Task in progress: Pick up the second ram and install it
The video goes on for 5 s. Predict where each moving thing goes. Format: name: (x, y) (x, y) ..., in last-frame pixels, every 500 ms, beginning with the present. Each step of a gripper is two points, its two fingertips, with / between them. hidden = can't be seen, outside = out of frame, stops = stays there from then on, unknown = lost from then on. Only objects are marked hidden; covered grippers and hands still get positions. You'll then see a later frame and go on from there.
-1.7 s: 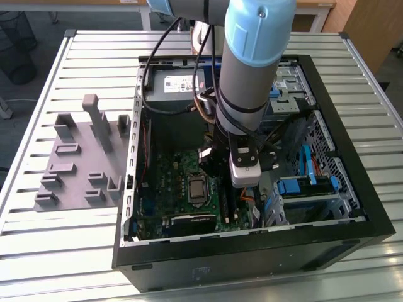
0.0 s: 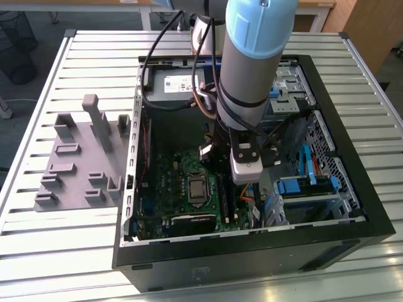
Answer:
robot gripper: (231, 178)/(236, 178) (231, 179)/(235, 179) (231, 180)/(235, 180) (231, 181)/(235, 181) (231, 178)/(235, 178) (232, 176)/(235, 176) (231, 173)/(235, 173) (231, 170)/(235, 170) (231, 167)/(234, 167) stops

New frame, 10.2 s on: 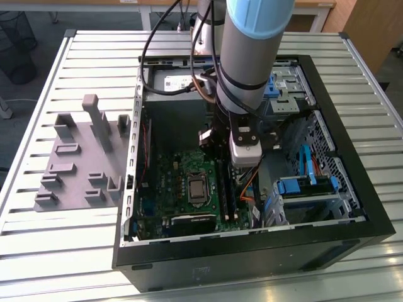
robot gripper: (230, 164)/(234, 164) (229, 160)/(233, 160) (229, 158)/(233, 158) (228, 158)/(232, 158) (227, 160)/(231, 160) (227, 161)/(231, 161) (227, 162)/(230, 162) (227, 160)/(231, 160) (228, 154)/(232, 154) stops

